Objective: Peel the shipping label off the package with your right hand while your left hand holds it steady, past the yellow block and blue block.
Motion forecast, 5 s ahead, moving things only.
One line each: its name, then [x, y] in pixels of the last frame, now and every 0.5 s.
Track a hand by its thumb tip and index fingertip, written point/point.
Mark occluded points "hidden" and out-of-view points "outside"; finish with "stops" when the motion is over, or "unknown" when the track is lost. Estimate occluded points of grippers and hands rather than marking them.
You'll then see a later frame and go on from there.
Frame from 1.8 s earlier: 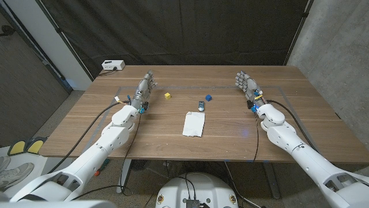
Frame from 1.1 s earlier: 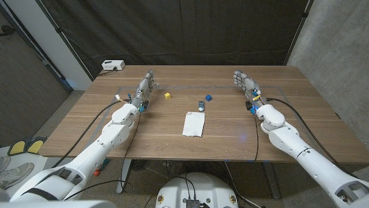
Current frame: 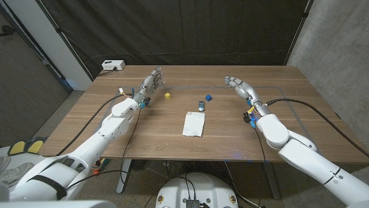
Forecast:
left robot hand: [155, 71]/[160, 68] [158, 71]/[163, 67] [161, 70]/[167, 67] [163, 69]/[170, 66] [165, 69]/[171, 66] [165, 69]/[171, 67] [165, 70]/[172, 67] [166, 70]/[172, 67] [167, 70]/[173, 67] [168, 69]/[174, 67] [170, 68]/[177, 68]
right robot hand: [229, 83]/[225, 77] [221, 90]/[221, 86] [213, 100]/[216, 94] [205, 110]/[210, 101] [201, 114]/[207, 103] [197, 116]/[205, 104] [193, 118]/[204, 107] [189, 121]/[203, 110] [187, 124]/[200, 113] [186, 127]/[199, 115] [188, 130]/[201, 118]

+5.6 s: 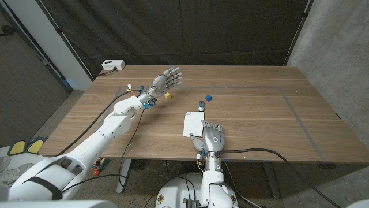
white paper napkin: [194, 124] [194, 123] [194, 119] [198, 114] [201, 109] [204, 103] [208, 95] [211, 84] [210, 78] [207, 77] [204, 77]
left robot hand: [172, 67]/[179, 68] [172, 65]/[179, 66] [171, 64]/[179, 65] [174, 65]/[181, 67] [176, 67]/[184, 68] [177, 67]/[186, 68] [175, 63]/[186, 66] [174, 61]/[186, 63] [176, 62]/[187, 61] [182, 64]/[189, 58] [185, 66]/[190, 59]
right robot hand: [190, 134]/[202, 121] [191, 132]/[201, 124] [199, 127]/[201, 124] [202, 123]/[203, 120] [205, 119]/[205, 116] [208, 114]/[208, 112] [212, 107]/[210, 104] [214, 98]/[212, 95] [213, 93]/[211, 90] [211, 91]/[209, 89] [209, 91]/[208, 88]

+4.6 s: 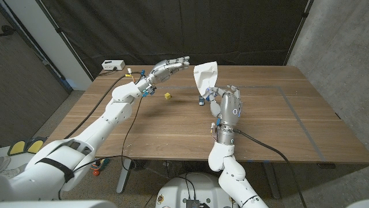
white paper napkin: [206, 77] [204, 77] [202, 76] [203, 76] [204, 77] [205, 76] [204, 74] [198, 75] [199, 77] [206, 80] [210, 83]
left robot hand: [183, 65]/[189, 58] [186, 66]/[191, 59] [189, 68]/[192, 61] [191, 68]/[193, 63] [193, 68]/[194, 65] [194, 67]/[194, 65] [194, 66]/[193, 64] [192, 65]/[191, 64] [195, 66]/[194, 65] [201, 69]/[201, 68] [205, 71]/[205, 70]
right robot hand: [210, 91]/[209, 88] [209, 91]/[208, 88] [208, 91]/[206, 88] [207, 91]/[206, 88] [208, 91]/[207, 88] [207, 89]/[211, 82] [208, 86]/[218, 77] [219, 83]/[220, 80] [220, 76]/[221, 75] [214, 74]/[219, 76] [209, 75]/[214, 77]

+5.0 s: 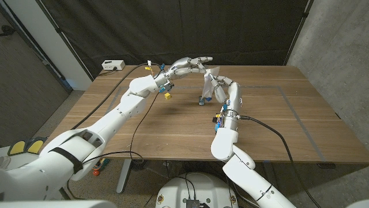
white paper napkin: [210, 83] [212, 85] [211, 83] [209, 85] [207, 86] [211, 83] [212, 79] [208, 75] [206, 72] [207, 70] [206, 73]
left robot hand: [205, 71]/[205, 70] [205, 72]/[205, 70] [206, 72]/[206, 70] [206, 73]/[206, 71] [206, 72]/[205, 71] [206, 72]/[205, 70] [206, 70]/[205, 68] [205, 67]/[205, 66] [204, 64]/[203, 62] [200, 59]/[199, 57] [199, 61]/[198, 59]
right robot hand: [209, 75]/[214, 77] [206, 74]/[212, 77] [204, 73]/[210, 76] [204, 74]/[207, 75] [205, 76]/[207, 74] [207, 76]/[208, 74] [207, 76]/[209, 74] [208, 76]/[209, 74] [208, 76]/[210, 74] [208, 76]/[211, 74] [206, 69]/[208, 69]

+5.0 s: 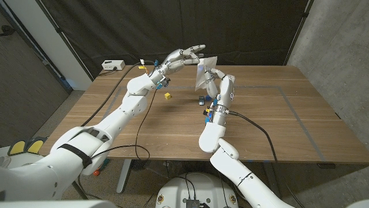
white paper napkin: [206, 73] [207, 78] [205, 72] [206, 71] [208, 76] [209, 78] [211, 75] [213, 77] [215, 78] [217, 75] [211, 70]
left robot hand: [199, 61]/[198, 59] [202, 65]/[201, 64] [204, 66]/[203, 64] [204, 66]/[203, 64] [203, 66]/[202, 64] [203, 66]/[202, 65] [204, 66]/[204, 65] [205, 67]/[204, 66] [205, 68]/[204, 66] [203, 65]/[202, 62] [201, 63]/[199, 61]

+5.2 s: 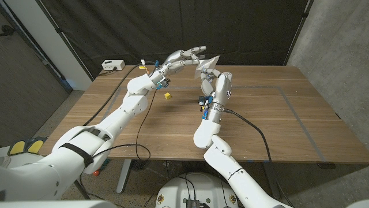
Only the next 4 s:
white paper napkin: [206, 67] [203, 66] [201, 65] [200, 63] [200, 61] [202, 61] [202, 61] [195, 78] [181, 104]
left robot hand: [199, 62]/[198, 60] [196, 60]/[195, 57] [193, 57]/[192, 55] [191, 55]/[190, 52] [190, 53]/[189, 50] [189, 51]/[188, 49] [189, 51]/[188, 49] [186, 50]/[190, 31] [186, 50]/[188, 31]
right robot hand: [203, 72]/[205, 70] [203, 73]/[205, 71] [204, 74]/[206, 72] [204, 75]/[206, 73] [204, 76]/[206, 75] [205, 77]/[207, 76] [205, 79]/[208, 76] [200, 71]/[224, 62] [198, 69]/[221, 61]

